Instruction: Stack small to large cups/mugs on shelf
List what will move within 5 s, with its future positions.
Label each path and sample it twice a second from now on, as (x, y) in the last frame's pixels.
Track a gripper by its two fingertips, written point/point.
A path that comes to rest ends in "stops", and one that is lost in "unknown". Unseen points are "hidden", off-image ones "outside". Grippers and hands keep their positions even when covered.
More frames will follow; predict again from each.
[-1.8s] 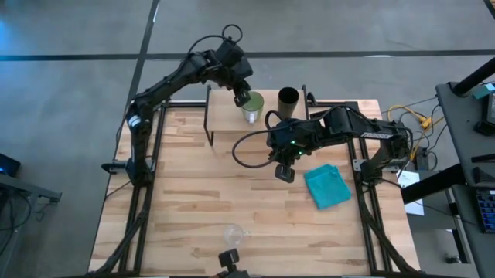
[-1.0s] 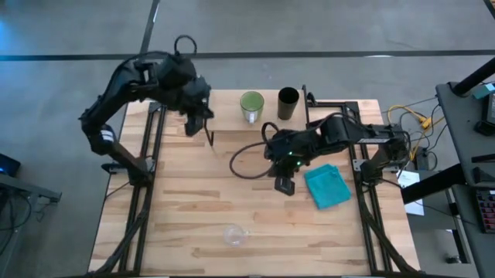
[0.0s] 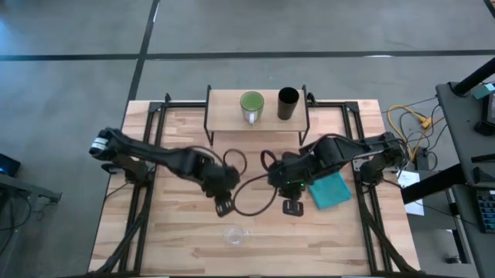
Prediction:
clear glass cup: (235, 236) (235, 236) (235, 236) (235, 236) (235, 236) (235, 236) (235, 242) (227, 222) (225, 188) (224, 169) (226, 158)
robot's left gripper: (230, 200)/(231, 201) (228, 220)/(228, 221) (228, 222)/(229, 223) (230, 225)/(231, 226) (231, 230)/(231, 231) (232, 231)/(232, 232) (230, 234)/(230, 234) (223, 210)/(223, 210) (216, 173)/(216, 173) (216, 160)/(216, 160) (217, 144)/(217, 144)
robot's right gripper: (280, 195)/(280, 192) (280, 195)/(280, 193) (280, 195)/(280, 193) (280, 195)/(280, 193) (279, 195)/(279, 193) (279, 195)/(279, 193) (277, 195)/(277, 193) (262, 198)/(262, 196) (241, 176)/(241, 174) (235, 166)/(235, 164) (235, 154)/(236, 151)

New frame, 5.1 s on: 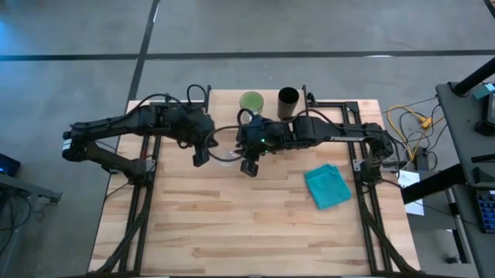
clear glass cup: (227, 156) (227, 153) (227, 152) (227, 152) (226, 151) (225, 141) (222, 126) (222, 119) (225, 117) (221, 115) (214, 114)
robot's left gripper: (218, 144)/(218, 144) (221, 139)/(221, 139) (219, 139)/(219, 139) (220, 137)/(220, 137) (220, 134)/(220, 134) (219, 123)/(219, 123) (213, 102)/(215, 106) (208, 91)/(211, 96) stops
robot's right gripper: (235, 151)/(236, 147) (235, 150)/(236, 146) (235, 149)/(236, 144) (232, 148)/(233, 145) (232, 144)/(232, 143) (233, 138)/(233, 138) (229, 124)/(230, 124) (230, 123)/(230, 123) (234, 124)/(234, 124) (228, 118)/(228, 118) (209, 122)/(209, 121)

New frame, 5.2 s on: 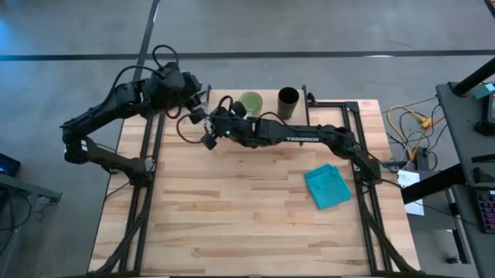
clear glass cup: (212, 114) (214, 113) (220, 113) stops
robot's left gripper: (202, 86)/(205, 91) (203, 86)/(206, 91) (203, 86)/(206, 91) (202, 84)/(205, 89) (198, 82)/(201, 87) (198, 82)/(201, 87) (198, 82)/(201, 87) (198, 82)/(201, 87) (198, 82)/(201, 87) (207, 86)/(210, 91) (228, 92)/(231, 97)
robot's right gripper: (210, 118)/(210, 118) (218, 117)/(218, 117) (226, 113)/(226, 113) (228, 114)/(228, 114) (226, 116)/(229, 114) (225, 117)/(228, 115) (223, 121)/(227, 118) (222, 120)/(226, 117) (229, 120)/(232, 116) (252, 113)/(254, 110) (267, 108)/(269, 105)

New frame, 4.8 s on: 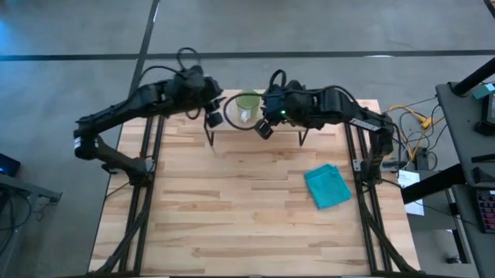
robot's left gripper: (222, 89)/(224, 94) (228, 87)/(230, 92) (189, 76)/(189, 77) (160, 88)/(160, 88) (141, 98)/(141, 98) (134, 111)/(135, 111) (140, 121)/(140, 121) (153, 123)/(153, 124) (167, 127)/(167, 128) (181, 132)/(181, 132) (189, 136)/(189, 136)
robot's right gripper: (261, 108)/(264, 105) (284, 109)/(285, 108) (301, 102)/(301, 102) (340, 94)/(340, 94) (348, 105)/(348, 105) (343, 118)/(343, 118) (340, 128)/(340, 128) (323, 141)/(323, 141) (315, 146)/(315, 146) stops

